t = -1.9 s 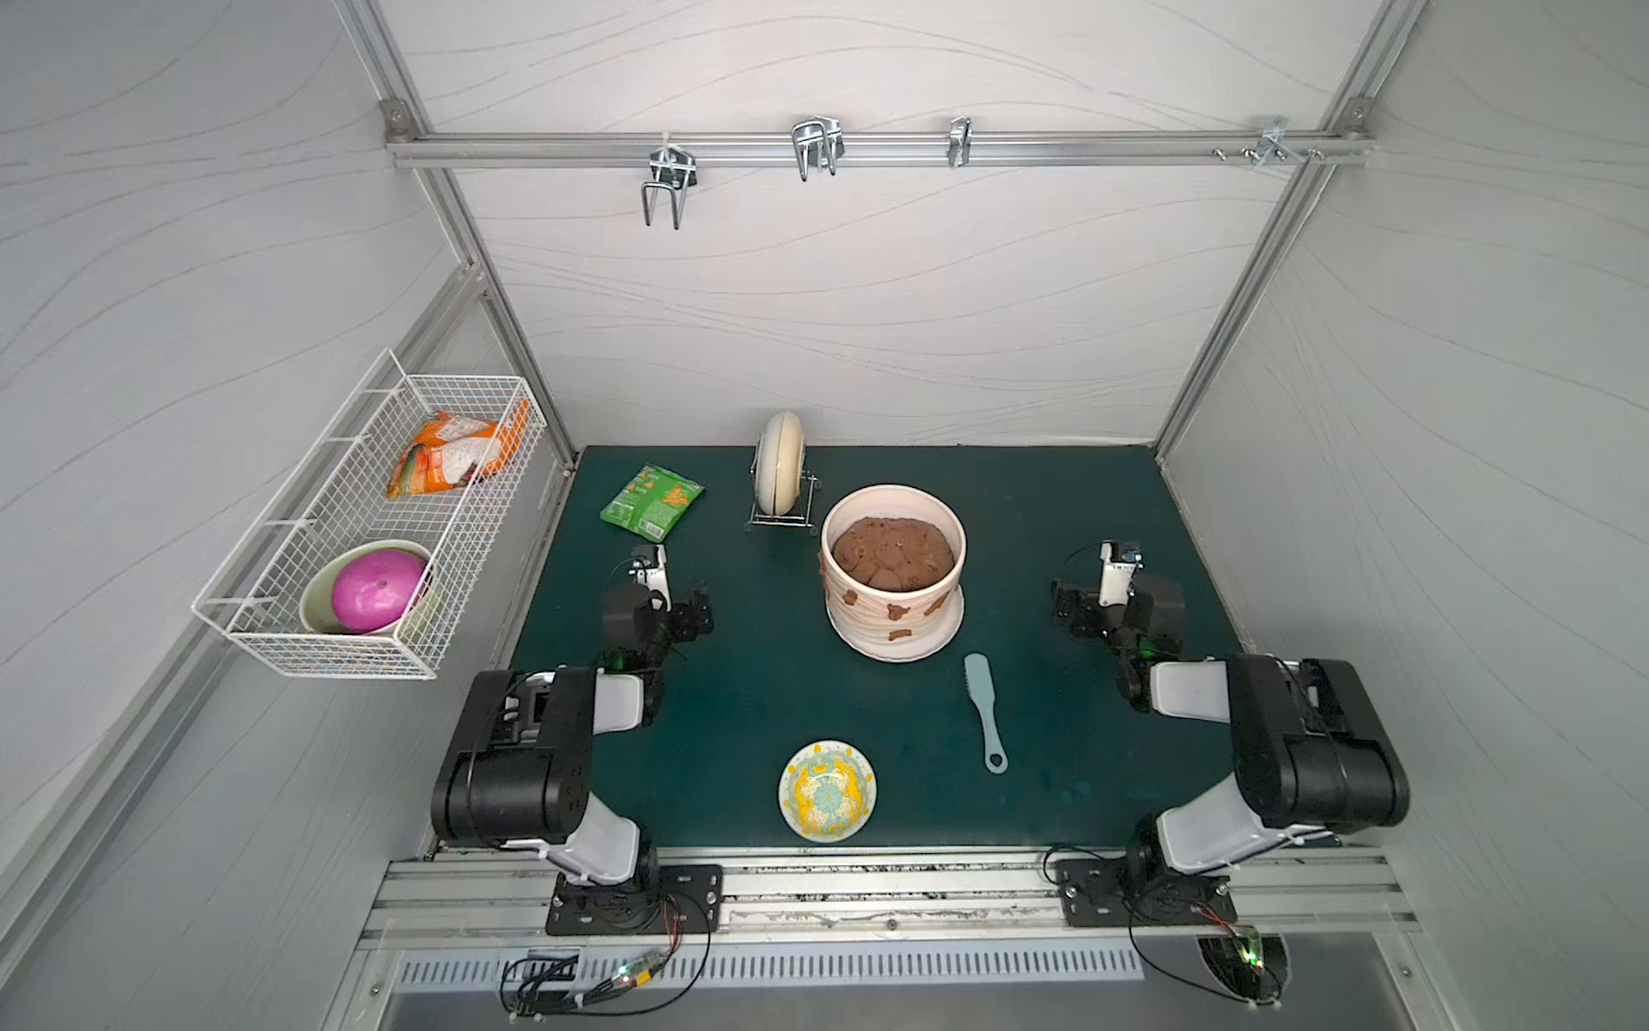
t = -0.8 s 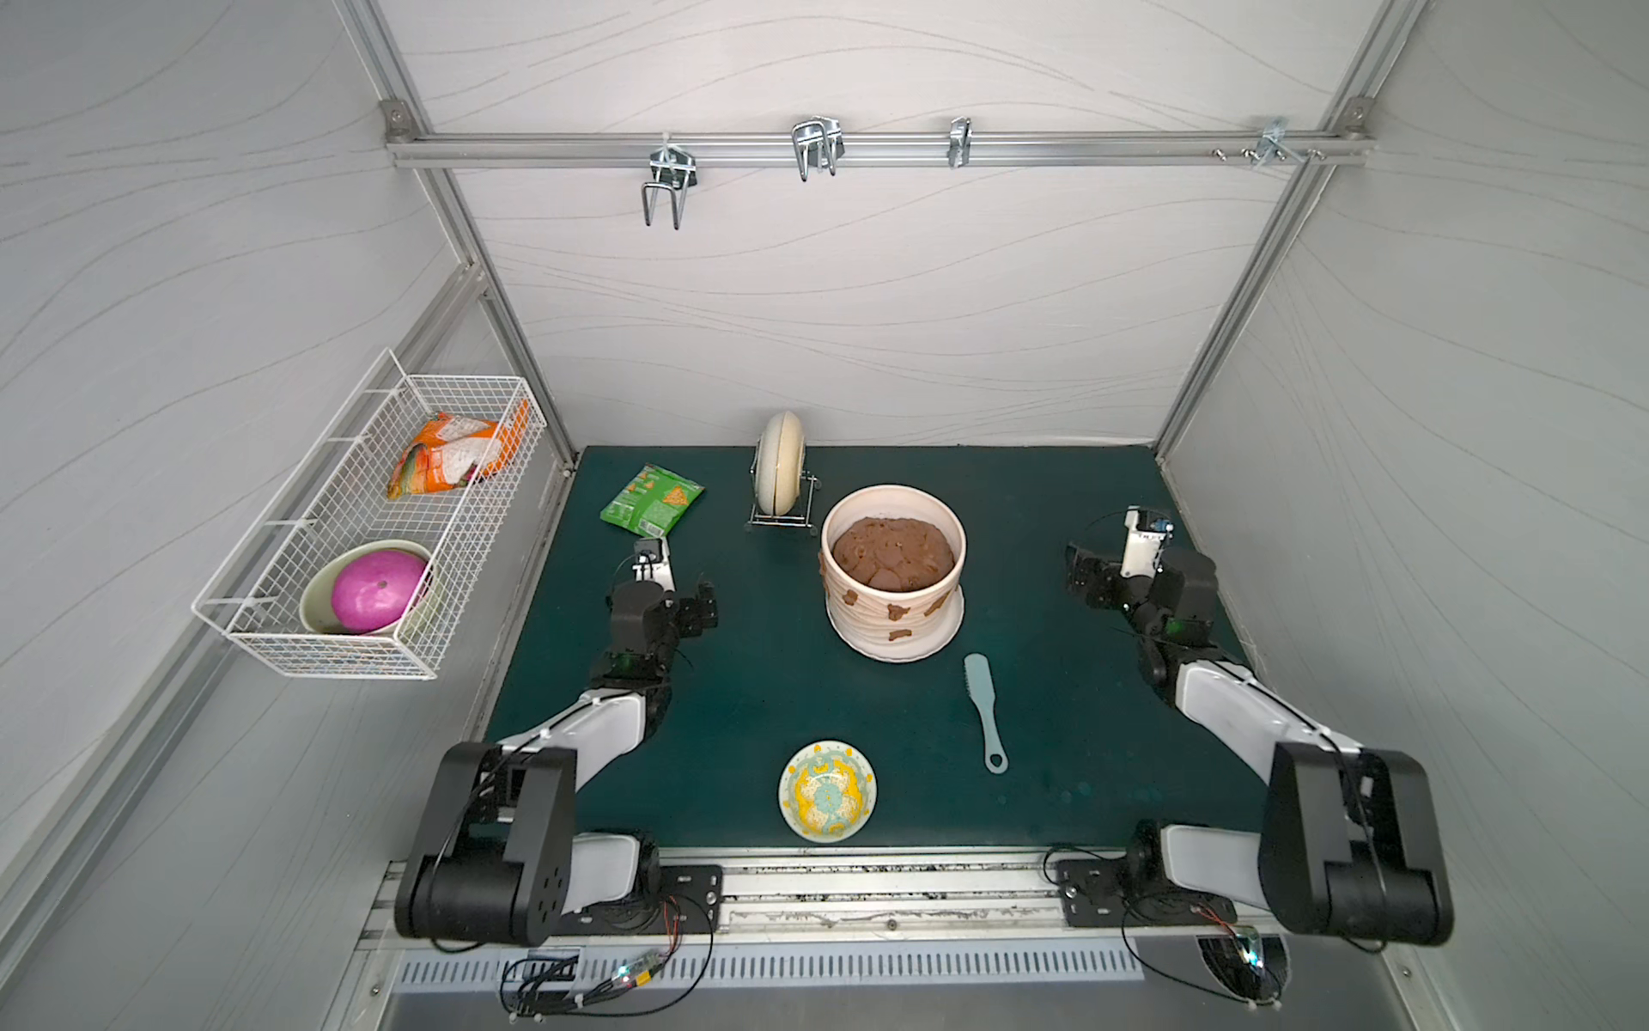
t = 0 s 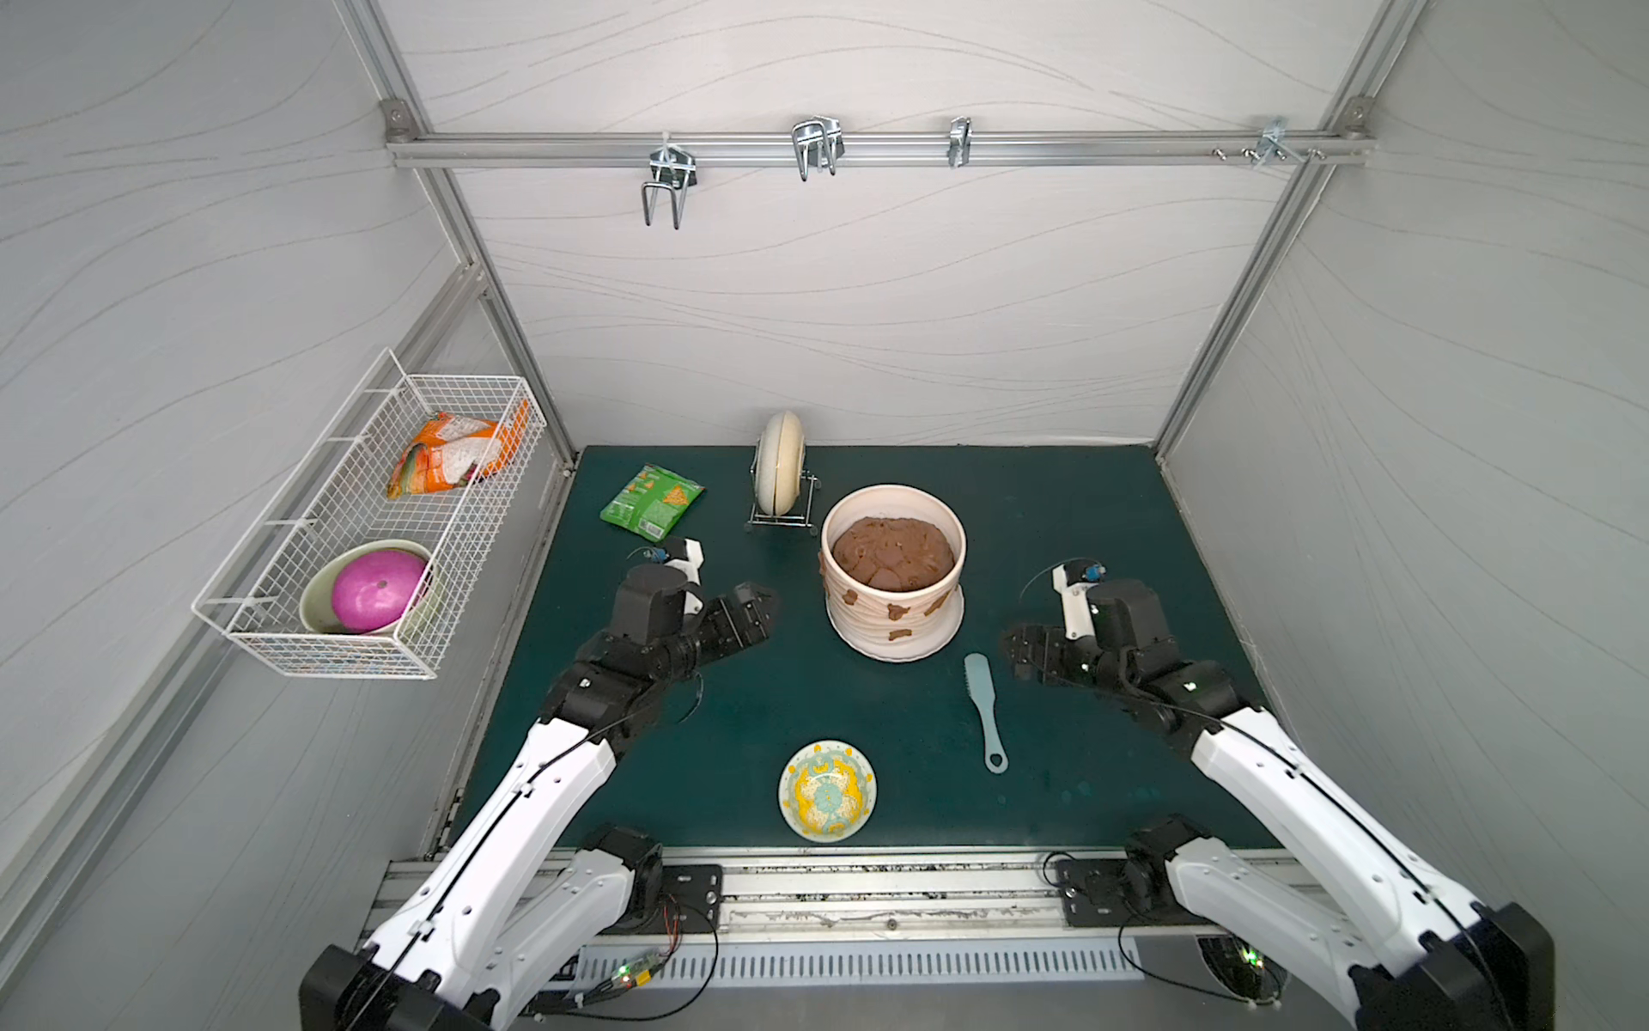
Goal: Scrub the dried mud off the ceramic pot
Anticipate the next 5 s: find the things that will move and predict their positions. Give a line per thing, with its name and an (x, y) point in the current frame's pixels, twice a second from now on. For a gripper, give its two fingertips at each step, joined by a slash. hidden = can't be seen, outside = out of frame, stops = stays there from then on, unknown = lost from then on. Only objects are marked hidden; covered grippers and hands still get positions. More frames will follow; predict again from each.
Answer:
light blue scrub brush: (984, 709) (984, 709) (984, 709) (983, 702) (968, 659) (937, 643) (924, 644) (925, 644) (912, 615) (910, 591) (919, 582)
left gripper: (770, 598)/(773, 626) (807, 639)/(809, 673) (818, 643)/(821, 679) (830, 648)/(833, 684) (871, 617)/(867, 648) (901, 597)/(891, 625) (902, 593)/(892, 622) (902, 588)/(891, 617) (879, 556)/(869, 584) (876, 540)/(864, 570) (882, 540)/(869, 570)
right gripper: (1005, 665)/(1007, 634) (974, 714)/(997, 704) (978, 726)/(997, 719) (979, 724)/(997, 719) (965, 684)/(983, 677) (937, 665)/(953, 655) (922, 661)/(937, 651) (920, 662)/(935, 652) (912, 636)/(926, 624) (913, 611)/(924, 596) (920, 596)/(930, 581)

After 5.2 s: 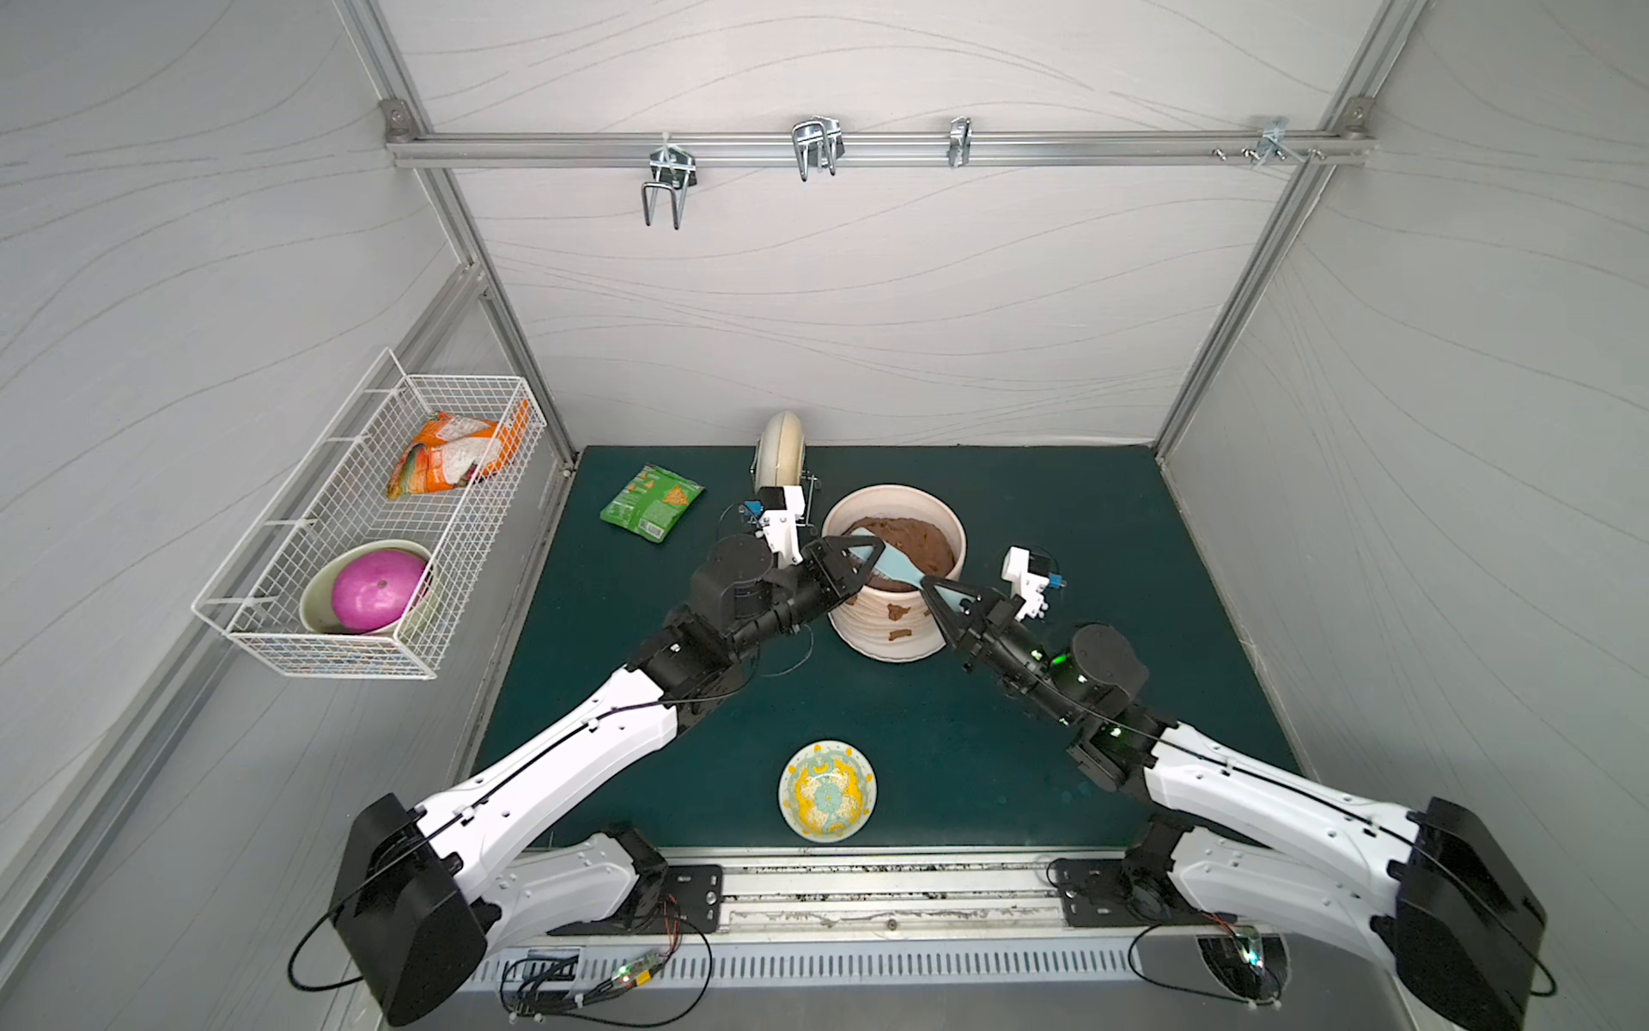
light blue scrub brush: (922, 580) (938, 567) (952, 567) (943, 602) (933, 618) (921, 616) (913, 616) (905, 615) (912, 635) (918, 650) (920, 650)
left gripper: (884, 541)/(871, 570) (889, 539)/(873, 567) (861, 535)/(851, 563) (849, 553)/(828, 574) stops
right gripper: (922, 593)/(933, 577) (951, 583)/(961, 570) (975, 579)/(981, 566) (962, 609)/(964, 596) (938, 623)/(941, 610) (923, 621)/(926, 608) (912, 621)/(915, 608) (903, 619)/(908, 606) (912, 639)/(918, 626) (917, 655)/(922, 642) (917, 655)/(922, 642)

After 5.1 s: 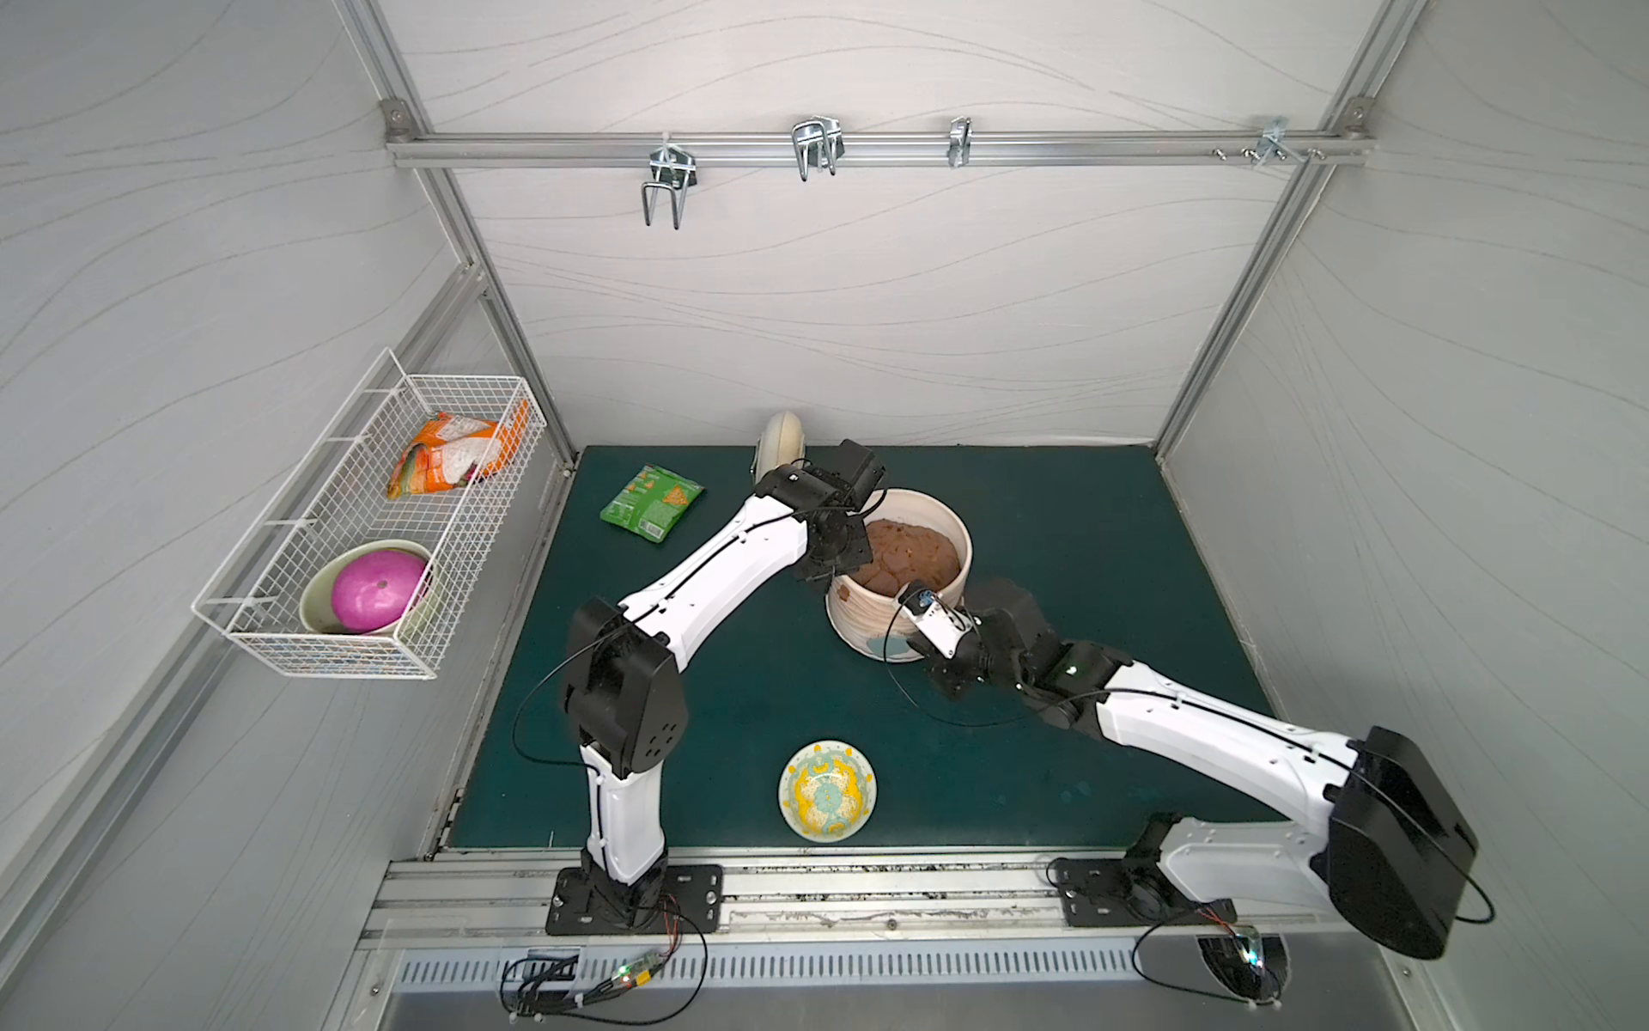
left gripper: (856, 562)/(827, 580) (856, 562)/(827, 577) (853, 559)/(824, 572) (853, 558)/(824, 569) (853, 556)/(824, 565) (854, 556)/(824, 563) (856, 560)/(818, 569) (872, 576)/(828, 596) (874, 591)/(846, 613) (867, 584)/(842, 604) (865, 573)/(838, 589)
right gripper: (917, 655)/(922, 642) (920, 668)/(925, 655) (907, 637)/(912, 624) (935, 644)/(938, 631) stops

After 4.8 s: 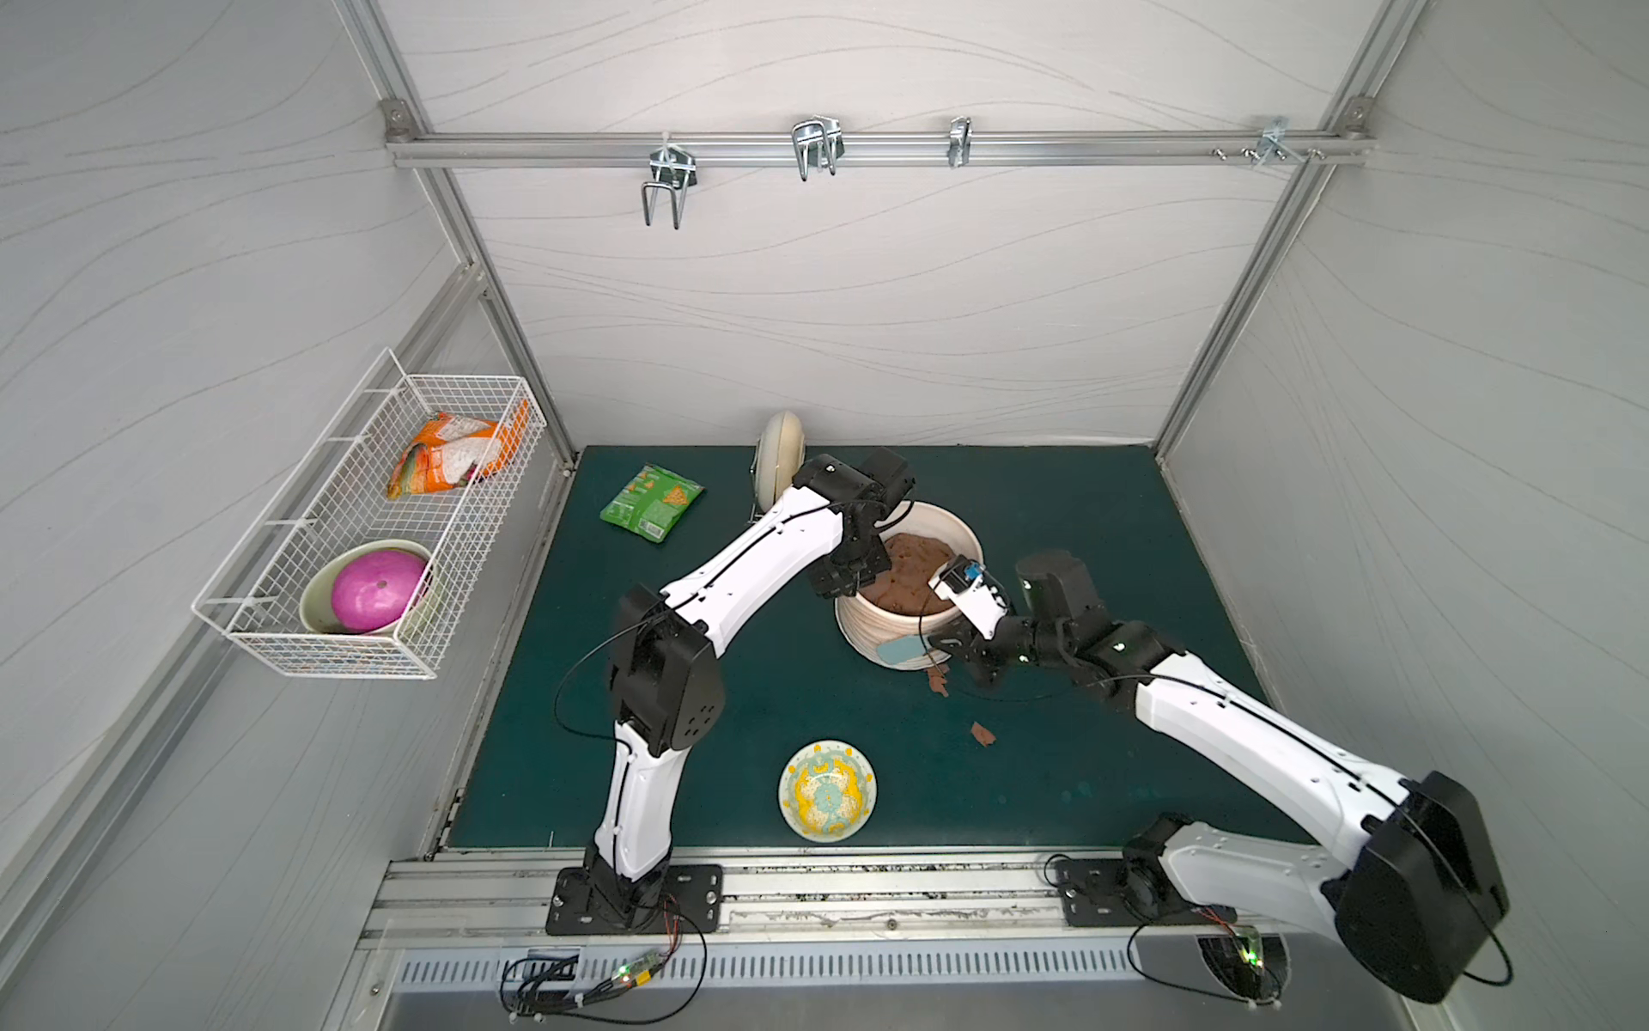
light blue scrub brush: (930, 644) (951, 657) (930, 652) (945, 663) (928, 647) (951, 634) (953, 644) (953, 642) (968, 653) (946, 662) (951, 678)
left gripper: (863, 577)/(837, 595) (868, 567)/(840, 580) (868, 562)/(840, 572) (870, 558)/(842, 567) (871, 554)/(842, 562) (871, 552)/(842, 559) (871, 552)/(842, 559) (871, 552)/(842, 559) (870, 555)/(842, 560) (866, 564)/(837, 567) (871, 577)/(817, 593)
right gripper: (935, 650)/(938, 637) (951, 662)/(953, 650) (930, 655)/(933, 642) (947, 668)/(949, 655) (930, 650)/(933, 637) (953, 639)/(953, 626) (959, 650)/(959, 637) (954, 647)/(954, 634) (969, 658)/(969, 646) (953, 668)/(953, 655) (959, 680)/(959, 668)

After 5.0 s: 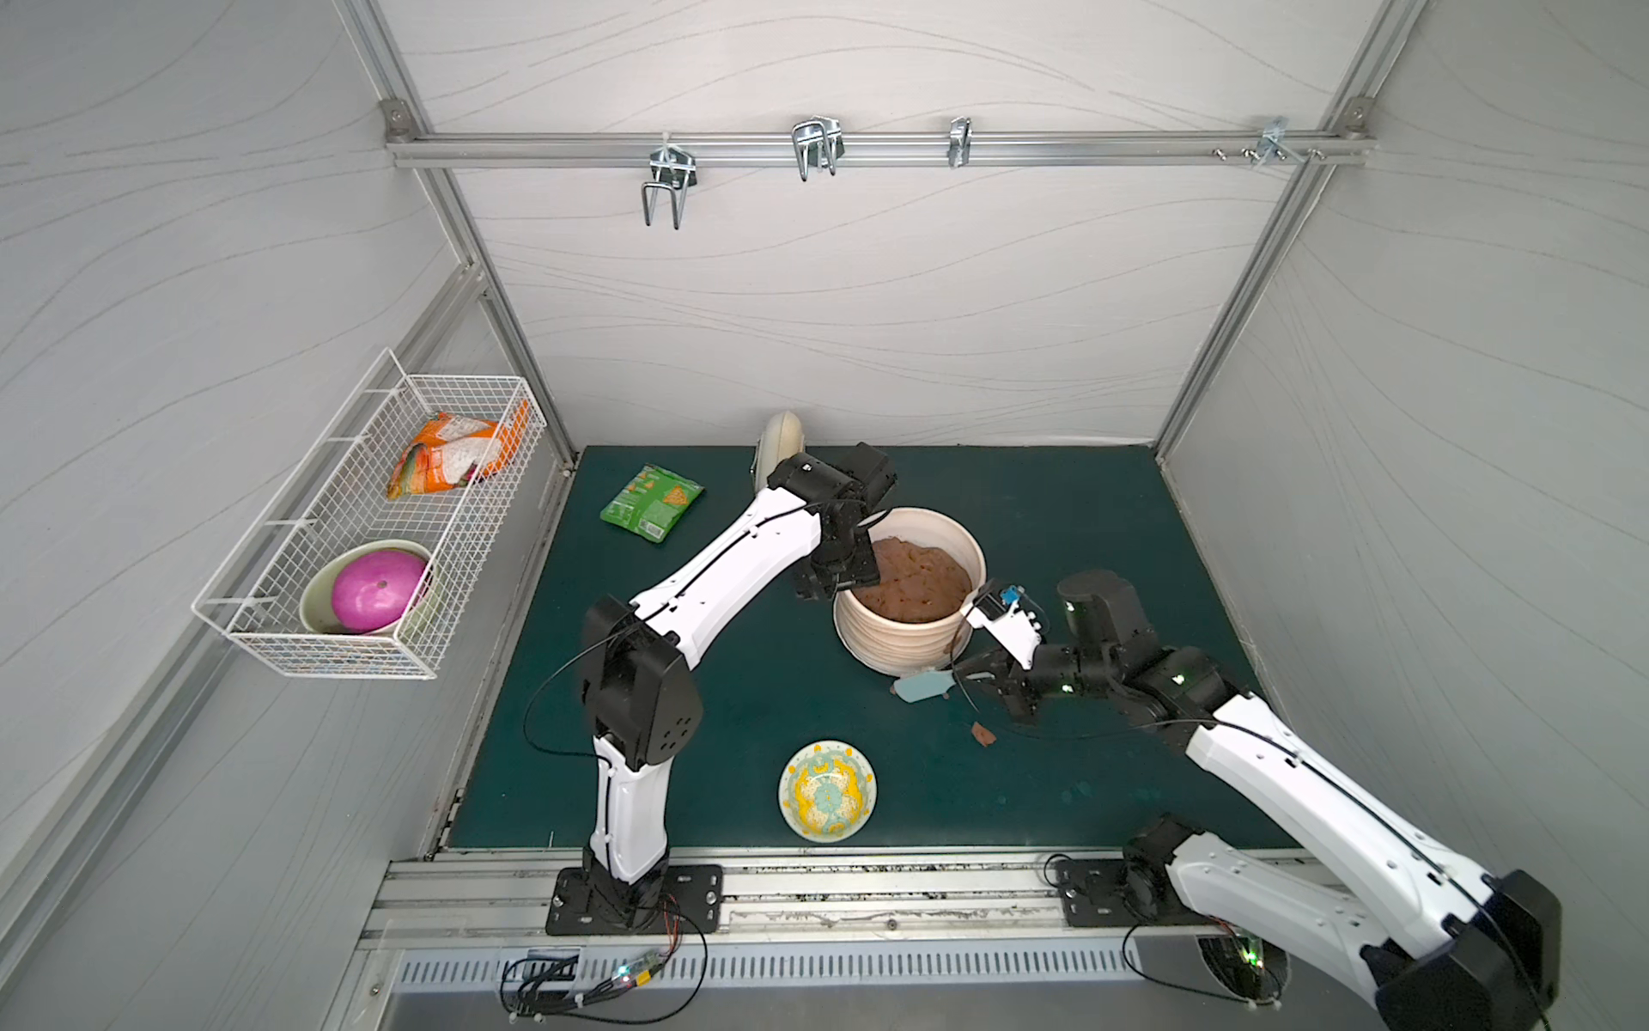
left gripper: (871, 577)/(817, 593) (875, 592)/(839, 613) (868, 586)/(841, 607) (867, 572)/(839, 589) (870, 563)/(841, 575) (871, 555)/(842, 564) (871, 554)/(842, 562) (870, 552)/(842, 559) (868, 553)/(834, 559) (877, 570)/(831, 583) (890, 588)/(851, 611)
right gripper: (959, 680)/(959, 668) (956, 678)/(956, 666) (945, 663)/(945, 650) (937, 661)/(940, 648) (939, 671)/(944, 658) (925, 666)/(930, 653) (930, 673)/(935, 660) (930, 676)/(934, 663) (920, 672)/(922, 659) (924, 668)/(927, 655) (934, 664)/(937, 651)

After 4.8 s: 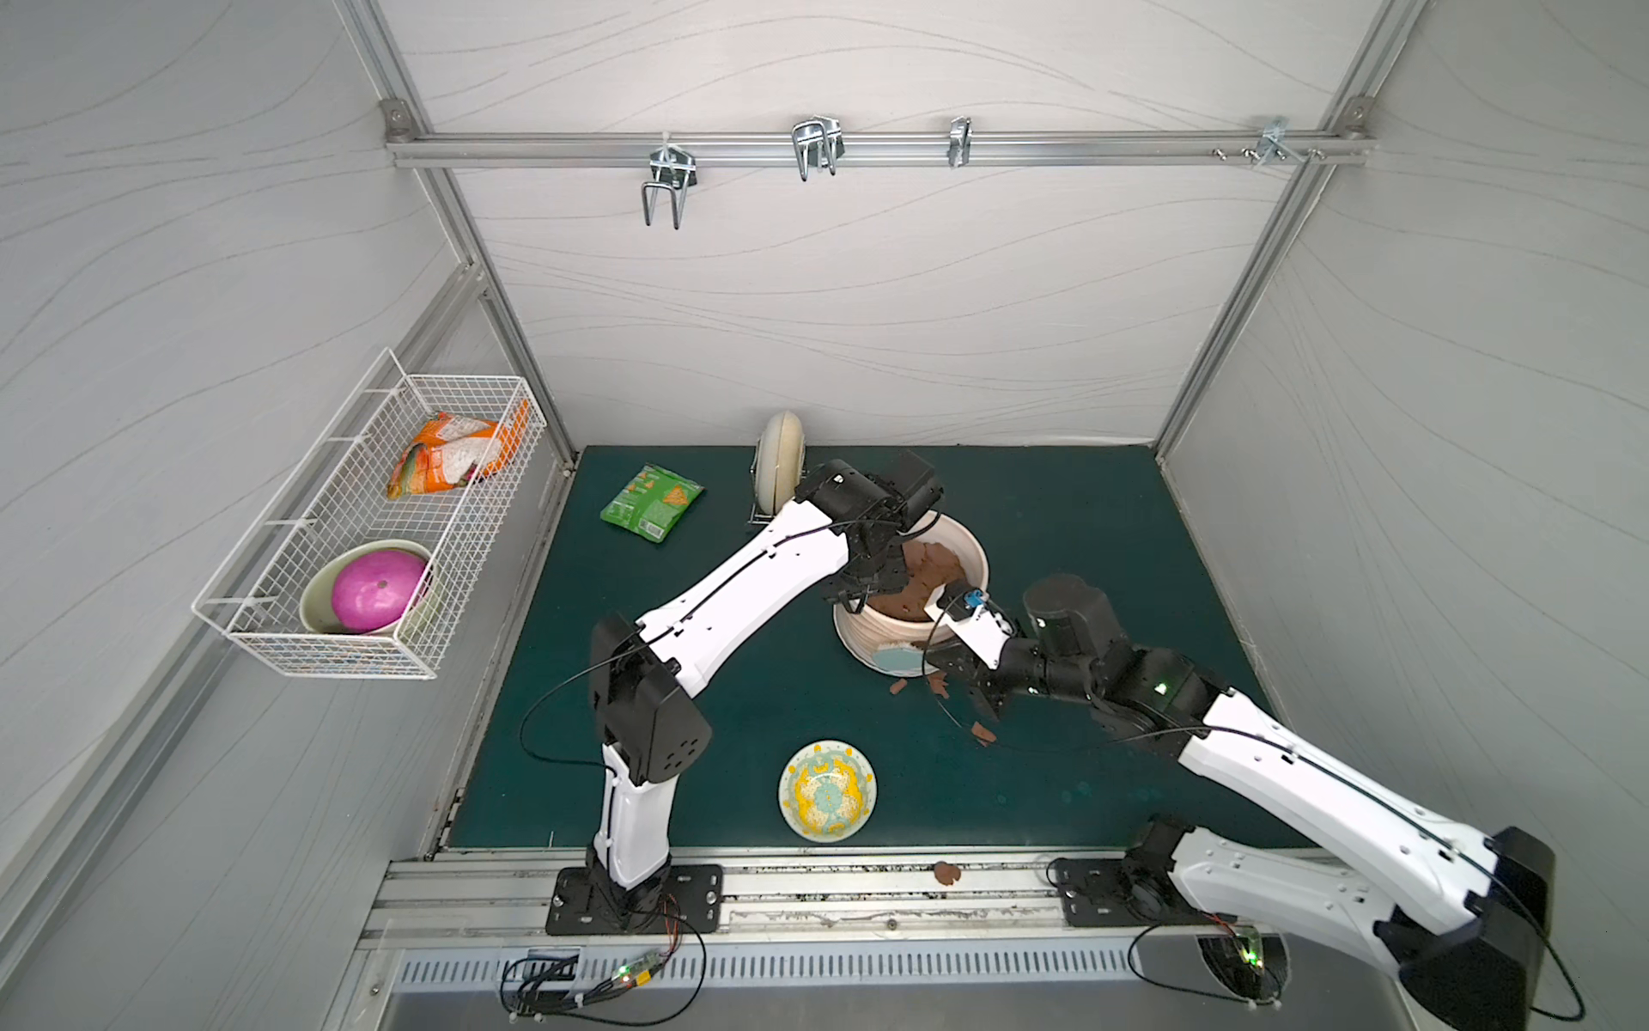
left gripper: (894, 585)/(850, 608) (882, 593)/(852, 615) (872, 592)/(847, 613) (869, 582)/(841, 600) (868, 580)/(840, 598) (868, 570)/(840, 584) (868, 563)/(840, 574) stops

